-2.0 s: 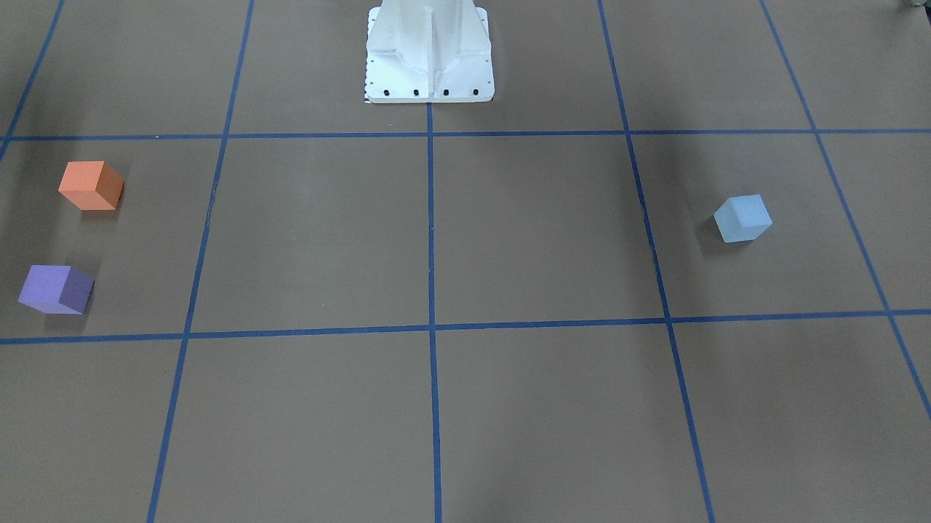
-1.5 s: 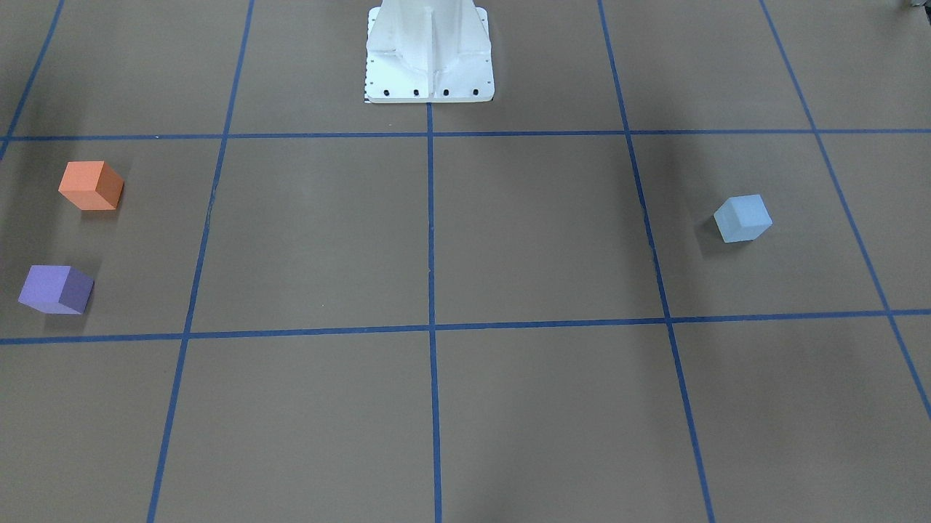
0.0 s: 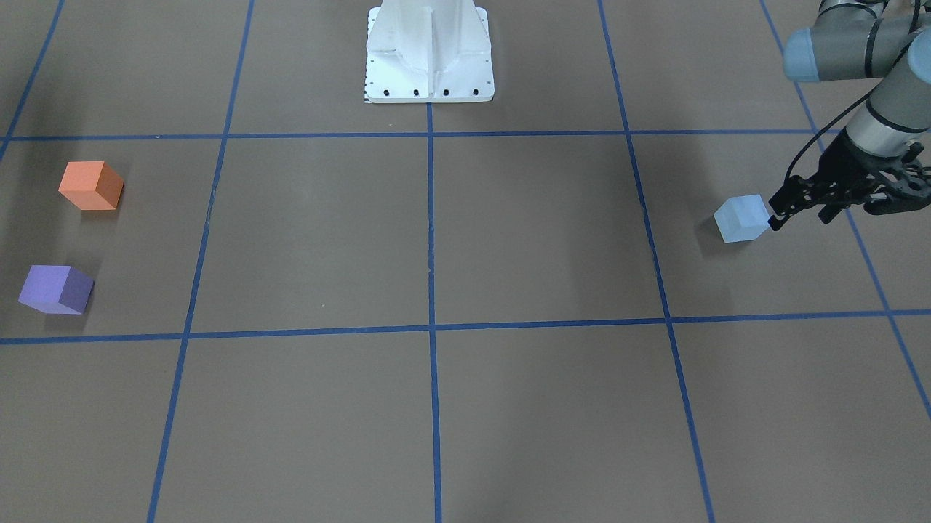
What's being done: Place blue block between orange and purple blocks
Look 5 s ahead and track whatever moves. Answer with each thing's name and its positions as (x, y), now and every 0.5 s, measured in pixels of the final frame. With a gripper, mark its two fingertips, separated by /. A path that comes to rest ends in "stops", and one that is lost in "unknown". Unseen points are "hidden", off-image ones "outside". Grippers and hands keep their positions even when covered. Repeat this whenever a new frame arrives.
light blue block: (742, 218) (742, 218) (742, 218) (742, 218) (739, 217) (714, 212) (613, 227) (518, 243) (450, 266) (438, 271) (439, 272)
robot's left gripper: (818, 222)/(771, 228) (792, 218)/(746, 224) (776, 216)/(730, 222) (770, 217)/(725, 223) (761, 219)/(727, 223) (733, 212)/(707, 214) (662, 225)/(633, 228) (530, 240)/(499, 244) (454, 265)/(423, 267) (452, 275)/(422, 275) (452, 274)/(423, 273)

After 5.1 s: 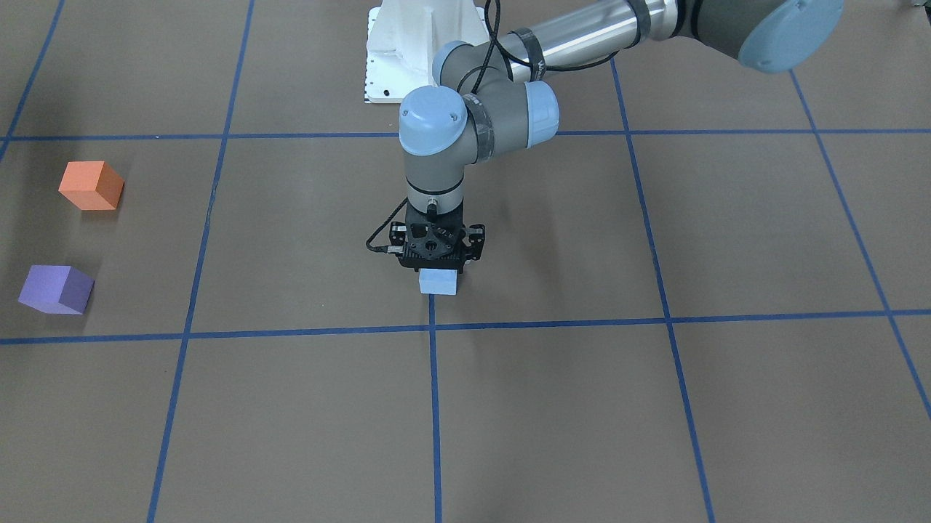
light blue block: (439, 272) (439, 272) (439, 272) (439, 272) (439, 272) (439, 272) (439, 272) (439, 272) hidden (444, 269) (376, 255)
robot's left gripper: (453, 274)/(422, 273) (466, 275)/(413, 273) (521, 297)/(463, 293) (645, 277)/(585, 272) (750, 265)/(687, 257) (780, 264)/(716, 257) stops
robot's right gripper: outside outside outside (193, 260)/(120, 263) (382, 265)/(316, 259) (464, 276)/(408, 268) (467, 273)/(414, 267) (461, 275)/(410, 271) (459, 275)/(409, 272) (454, 275)/(423, 273) (455, 254)/(422, 252)

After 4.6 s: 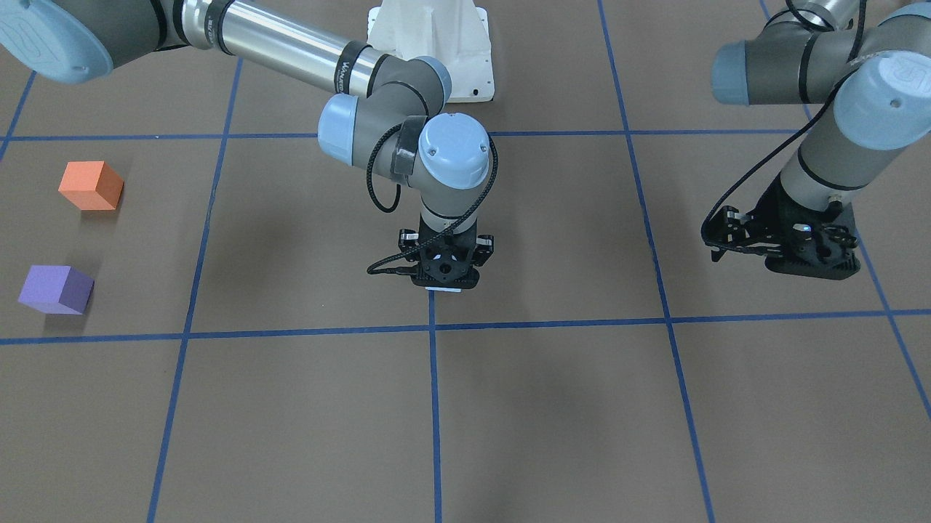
light blue block: (444, 269) (348, 249) (252, 229) (129, 213) (51, 209) (38, 218) (32, 226) (48, 228) (63, 230) (72, 231) (80, 233)
robot's right gripper: (458, 271)/(427, 270) (436, 248)/(401, 245) (289, 230)/(249, 230) (148, 214)/(105, 216) (65, 204)/(26, 208) (54, 220)/(17, 224) (62, 232)/(26, 236) (85, 230)/(51, 234) (97, 235)/(64, 239) (104, 238)/(71, 242) (108, 237)/(66, 242)

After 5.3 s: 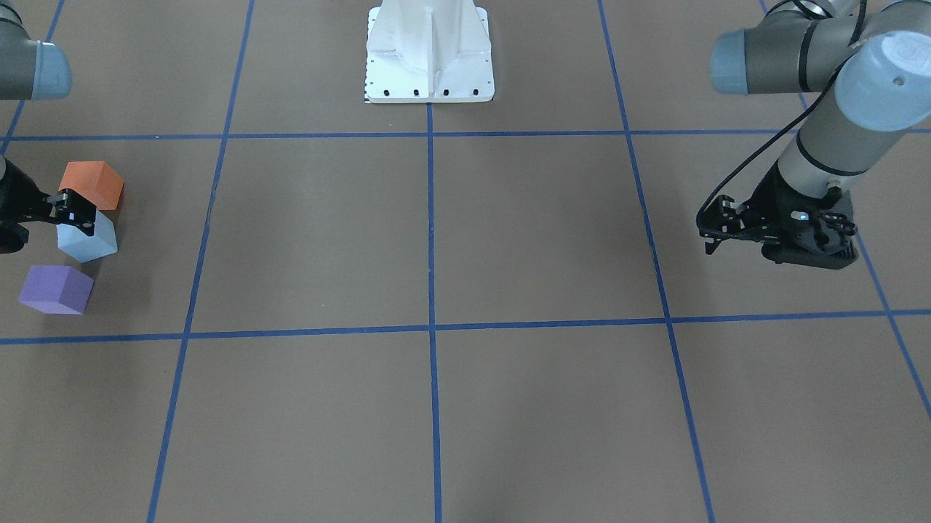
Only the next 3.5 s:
robot's left gripper: (772, 260)/(708, 252) (836, 246)/(768, 236) outside/(915, 187) outside outside outside stops
robot's right gripper: (101, 236)/(43, 243) outside outside outside outside outside stops

